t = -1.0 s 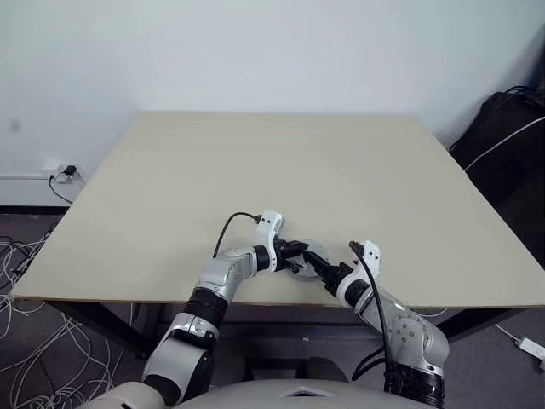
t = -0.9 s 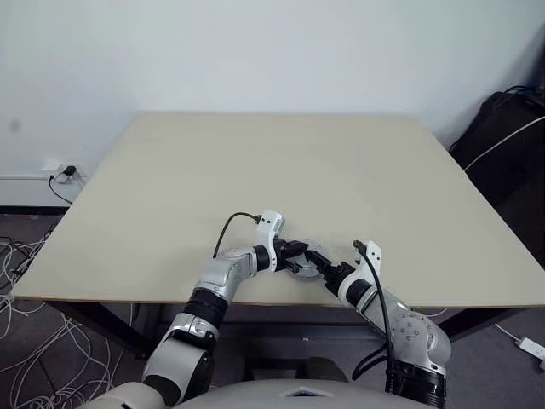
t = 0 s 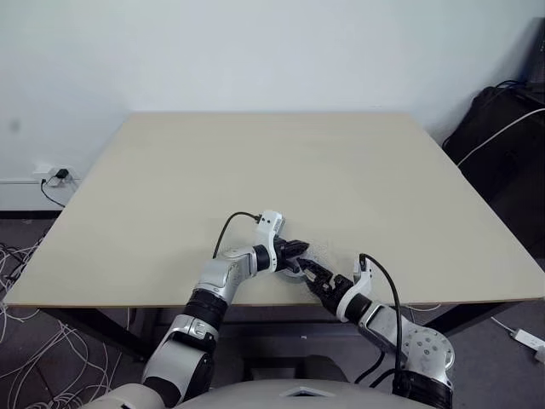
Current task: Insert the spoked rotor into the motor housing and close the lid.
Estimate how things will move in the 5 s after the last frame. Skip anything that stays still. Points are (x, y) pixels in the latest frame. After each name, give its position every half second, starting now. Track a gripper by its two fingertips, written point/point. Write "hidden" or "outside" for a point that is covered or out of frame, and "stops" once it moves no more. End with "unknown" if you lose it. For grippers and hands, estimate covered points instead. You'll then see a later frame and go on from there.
round gray motor housing: (298, 261) (297, 260) (296, 261) (295, 256) (296, 249) (289, 246) (279, 250) (272, 253) (262, 240) (252, 226) (237, 207)
left gripper: (309, 245)/(303, 264) (308, 243)/(302, 263) (296, 246)/(291, 266) (276, 245)/(273, 262) (257, 242)/(256, 254) (260, 245)/(257, 257) (265, 245)/(262, 261) (268, 245)/(266, 264) (257, 233)/(255, 250) (246, 220)/(245, 237) (230, 201)/(229, 217)
right gripper: (297, 259)/(302, 273) (301, 265)/(305, 276) (301, 267)/(305, 277) (302, 263)/(306, 274) (304, 256)/(307, 267) (298, 254)/(301, 264) (289, 258)/(293, 268) (283, 261)/(288, 272) (290, 256)/(296, 267) (298, 252)/(305, 262) (301, 252)/(326, 252)

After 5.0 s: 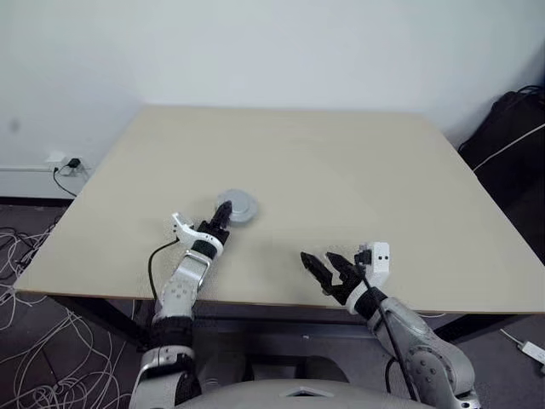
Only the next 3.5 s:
left gripper: (230, 201)/(229, 217) (238, 194)/(238, 210) (233, 194)/(233, 210) (232, 212)/(228, 223) (203, 239)/(234, 239) (195, 235)/(228, 238) (193, 235)/(227, 239) (191, 236)/(226, 240)
right gripper: (301, 252)/(326, 252) (310, 260)/(341, 251) (313, 265)/(345, 257) (311, 270)/(342, 263) (318, 258)/(350, 255) (322, 253)/(356, 250) stops

